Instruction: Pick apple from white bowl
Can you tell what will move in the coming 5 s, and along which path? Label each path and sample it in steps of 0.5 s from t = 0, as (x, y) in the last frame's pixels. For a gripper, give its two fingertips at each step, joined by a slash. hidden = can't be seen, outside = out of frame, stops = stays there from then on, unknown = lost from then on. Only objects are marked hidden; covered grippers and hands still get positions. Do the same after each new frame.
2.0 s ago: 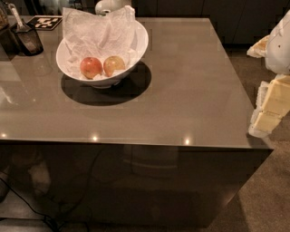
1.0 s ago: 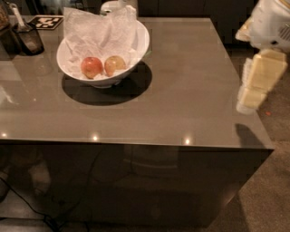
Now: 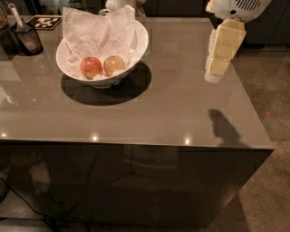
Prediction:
robot gripper: (212, 79)/(213, 53) (190, 63)/(191, 39) (168, 47)/(169, 24) (149, 36)/(150, 15) (136, 36)/(137, 15) (124, 38)/(125, 18) (117, 43)/(119, 24) (112, 51)/(113, 33) (109, 53)/(110, 36) (110, 62)/(111, 45) (112, 69)/(114, 52)

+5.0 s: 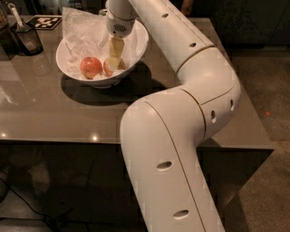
robot gripper: (112, 69)/(114, 52) (111, 70)/(113, 53) (112, 72)/(114, 54) (114, 74)/(116, 57) (116, 76)/(117, 59) (116, 75)/(117, 59) (116, 75)/(117, 59) (116, 75)/(117, 59) (117, 73)/(118, 56) (115, 75)/(116, 59) (115, 75)/(116, 60)

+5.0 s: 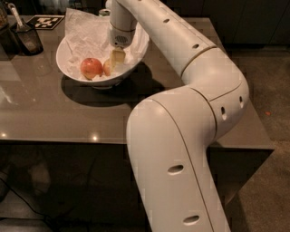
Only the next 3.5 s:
yellow-red apple: (114, 68) (114, 64) (114, 64) (114, 64) (115, 61) (115, 57) (114, 52) (112, 41)
robot gripper: (115, 75)/(116, 60) (114, 73)/(116, 61) (114, 73)/(116, 61) (114, 73)/(116, 60) (115, 71)/(116, 58) (115, 67)/(117, 54) (115, 61)/(116, 48) (114, 51)/(115, 38)

